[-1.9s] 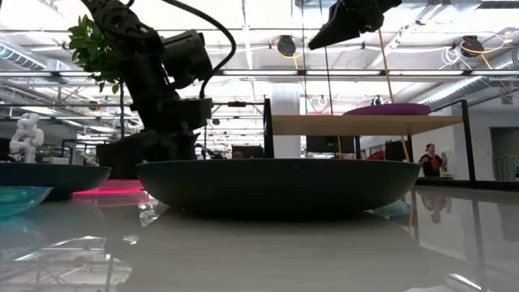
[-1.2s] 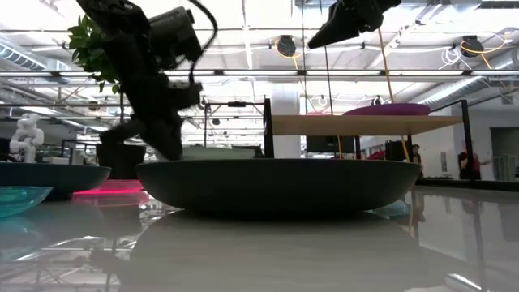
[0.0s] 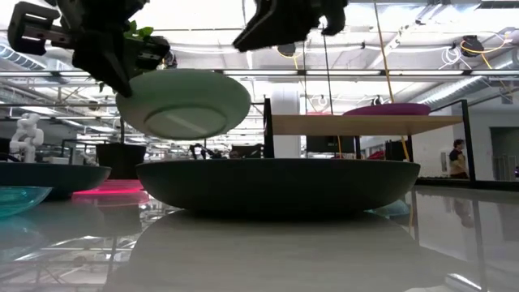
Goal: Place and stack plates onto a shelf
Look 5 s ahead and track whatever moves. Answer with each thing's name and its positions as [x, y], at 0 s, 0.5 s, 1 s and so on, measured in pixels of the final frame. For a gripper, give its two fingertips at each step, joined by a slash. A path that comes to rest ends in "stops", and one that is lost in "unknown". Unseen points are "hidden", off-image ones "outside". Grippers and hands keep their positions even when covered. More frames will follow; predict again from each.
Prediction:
pale green plate: [183, 104] [186, 102] [194, 96] [209, 88] [214, 76] [212, 60] [236, 46] [275, 19] [316, 40] [352, 69] [373, 86]
robot's left gripper: [131, 96]/[130, 95] [133, 94]/[132, 94] [141, 88]/[140, 88] [172, 87]/[165, 89] [200, 48]/[178, 53] [184, 3]/[173, 5] [166, 29]/[159, 26] [165, 57]/[160, 54] [183, 73]/[179, 73] [171, 40]/[167, 32] [166, 50]/[160, 43]
robot's right gripper: [245, 45]/[240, 45] [239, 71]/[234, 69] [245, 82]/[242, 80] [250, 89]/[250, 89] [237, 73]/[237, 73] [239, 64]/[239, 64] [258, 38]/[258, 38] [292, 4]/[292, 4] [331, 37]/[331, 37] [353, 63]/[353, 63] [370, 80]/[370, 80]

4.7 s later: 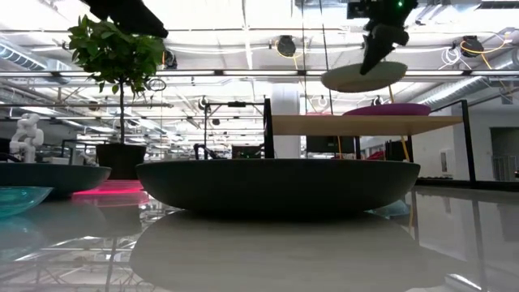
pale green plate: [364, 77] [379, 92] [379, 102] [381, 105] [381, 105] [380, 103] [381, 108] stops
robot's left gripper: [168, 34]/[162, 26] [167, 61]/[161, 54] [165, 67]/[159, 61] [165, 67]/[159, 61] [165, 67]/[159, 61] [163, 70]/[157, 64] [156, 81]/[150, 75] [125, 114]/[119, 110] [148, 128]/[147, 126] [140, 145]/[141, 145] [109, 153]/[111, 157]
robot's right gripper: [362, 71]/[362, 71] [375, 87]/[375, 87] [375, 99]/[375, 99] [376, 105]/[376, 105] [374, 105]/[374, 104] [373, 96]/[373, 94] [368, 71]/[369, 70] [350, 39]/[348, 41] [349, 29]/[347, 31] stops

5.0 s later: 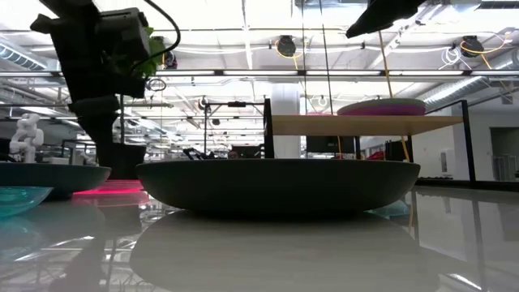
translucent pink plate: [116, 187] [116, 187] [116, 187] [116, 187] [116, 187] [116, 187] [115, 187] [121, 183] [130, 179] [147, 157] [182, 107]
robot's left gripper: [109, 153]/[111, 157] [123, 158]/[126, 160] [123, 178]/[129, 181] [136, 173]/[143, 175] [135, 175]/[140, 178] [130, 184]/[135, 189] [126, 188]/[128, 191] [127, 189]/[127, 190] [131, 180]/[131, 180] [147, 152]/[147, 152] [170, 101]/[170, 101]

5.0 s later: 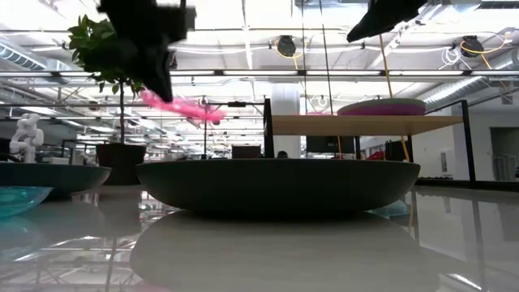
translucent pink plate: [182, 107] [225, 44] [259, 32] [285, 23] [302, 64] [298, 72] [300, 86] [301, 90] [300, 100] [302, 109] [306, 114]
robot's left gripper: [170, 101]/[170, 101] [201, 36]/[201, 36] [242, 29]/[242, 29] [271, 23]/[271, 23] [291, 64]/[291, 65] [293, 73]/[293, 74] [299, 86]/[299, 86] [298, 98]/[298, 98] [299, 100]/[299, 100] [299, 97]/[300, 100] [297, 77]/[298, 79]
robot's right gripper: [350, 34]/[349, 37] [357, 42]/[355, 45] [369, 35]/[366, 39] [377, 18]/[373, 24] [385, 21]/[381, 28] [385, 22]/[381, 29] [385, 22]/[381, 28] [383, 19]/[378, 25] stops

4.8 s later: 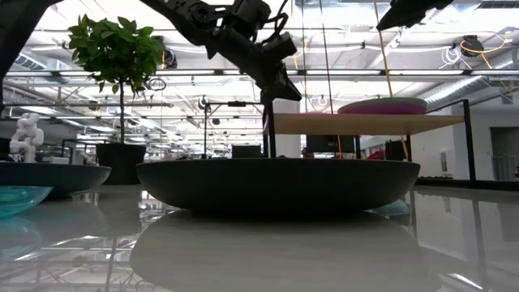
dark gray plate: [278, 187] [278, 187] [278, 187] [278, 187] [278, 187] [278, 187] [280, 186] [289, 186] [287, 142] [271, 48] [277, 15]
robot's left gripper: [301, 94]/[302, 97] [281, 31]/[281, 31] [196, 65]/[192, 63] [160, 98]/[154, 96] [158, 104]/[153, 102] [162, 101]/[157, 100] [163, 101]/[158, 100] [167, 97]/[162, 96] stops
robot's right gripper: [383, 19]/[378, 25] [382, 18]/[378, 25] [371, 24]/[367, 32] [390, 70]/[382, 80] [402, 98]/[381, 108] [435, 131]/[402, 136] [431, 151]/[405, 149] [415, 191]/[405, 189] [376, 148]/[376, 148] [345, 34]/[345, 34] outside

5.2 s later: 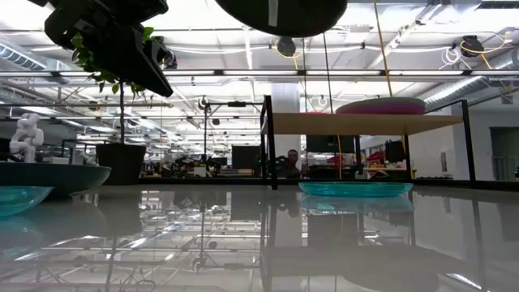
dark gray plate: [280, 2] [302, 15] [332, 30] [345, 47] [358, 72] [371, 95] [377, 100] stops
robot's right gripper: outside [326, 10]/[326, 10] [346, 22]/[346, 22] [357, 39]/[357, 39] [364, 64]/[364, 64] [376, 92]/[376, 92] [378, 96]/[378, 96] [378, 92]/[377, 90] [372, 60]/[371, 61] [379, 64]/[373, 68] [410, 114]/[402, 116]

